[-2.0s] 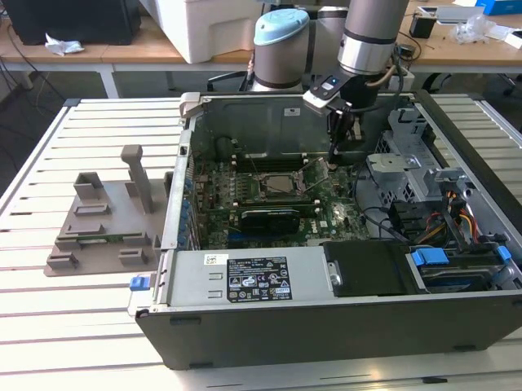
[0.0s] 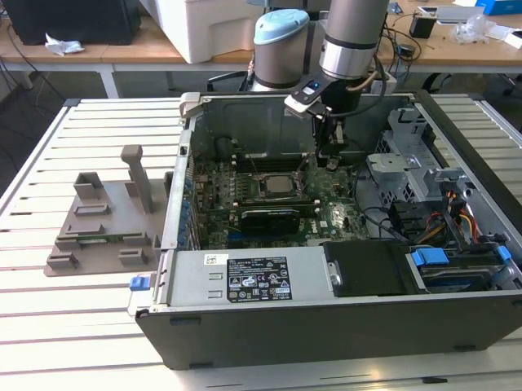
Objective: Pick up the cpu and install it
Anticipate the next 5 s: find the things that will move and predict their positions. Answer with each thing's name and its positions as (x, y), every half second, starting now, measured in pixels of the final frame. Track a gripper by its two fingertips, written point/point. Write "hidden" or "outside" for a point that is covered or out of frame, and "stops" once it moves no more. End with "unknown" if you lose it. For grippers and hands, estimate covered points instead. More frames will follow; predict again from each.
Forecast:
metal CPU socket cover plate: (303, 170) (302, 170) (300, 170) (298, 170) (295, 172) (284, 181) (281, 183) stops
gripper: (319, 166)/(319, 166) (316, 166)/(316, 166) (312, 166)/(312, 166) (307, 166)/(307, 166) (302, 166)/(302, 166) (299, 167)/(299, 166) (287, 170)/(287, 170) (277, 176)/(277, 175) (271, 181)/(271, 181) (269, 182)/(269, 182) (265, 182)/(265, 182)

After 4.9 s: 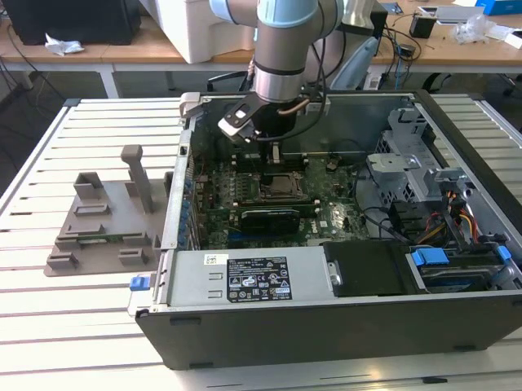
gripper: (266, 182)/(266, 182) (265, 182)/(265, 182) (273, 179)/(273, 179) (282, 178)/(282, 178) (284, 183)/(284, 183) (285, 172)/(285, 172) (285, 165)/(285, 164) (287, 154)/(286, 154) (288, 137)/(288, 137) stops

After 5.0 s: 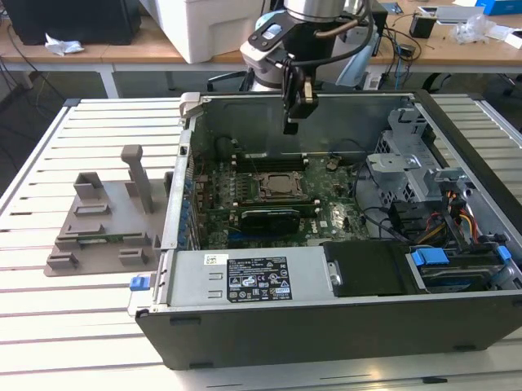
gripper: (289, 134)/(289, 134) (289, 130)/(289, 130) (290, 124)/(290, 124) stops

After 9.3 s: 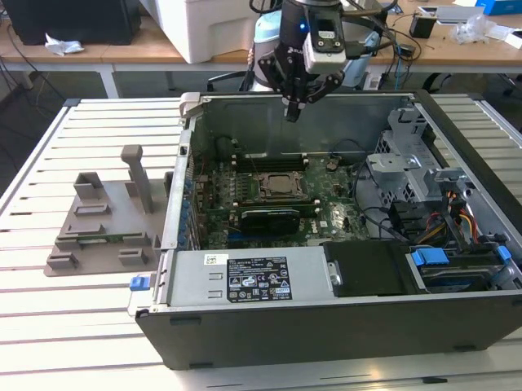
gripper: (292, 120)/(292, 120) (292, 121)/(291, 121) (291, 121)/(291, 121) (291, 122)/(291, 122) (291, 122)/(291, 122) (291, 122)/(291, 122) (290, 122)/(290, 122) (284, 122)/(284, 122) (282, 119)/(281, 119) (269, 124)/(268, 124) (258, 127)/(258, 127)

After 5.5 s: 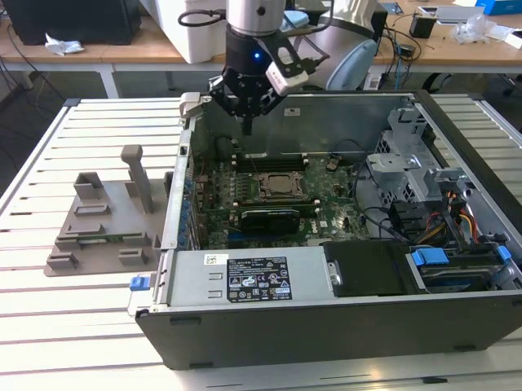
thin metal socket lever: (254, 164) (254, 164) (254, 164) (254, 164) (255, 163) (258, 163) (270, 165) (275, 166) (276, 166) (276, 170) (277, 172)
gripper: (247, 133)/(247, 133) (242, 138)/(241, 138) (240, 143)/(239, 143) (240, 147)/(239, 147) (240, 149)/(239, 150) (247, 150)/(247, 150) (262, 152)/(262, 152) (273, 158)/(272, 158) (273, 163)/(273, 163) (278, 166)/(278, 166) (281, 170)/(281, 170)

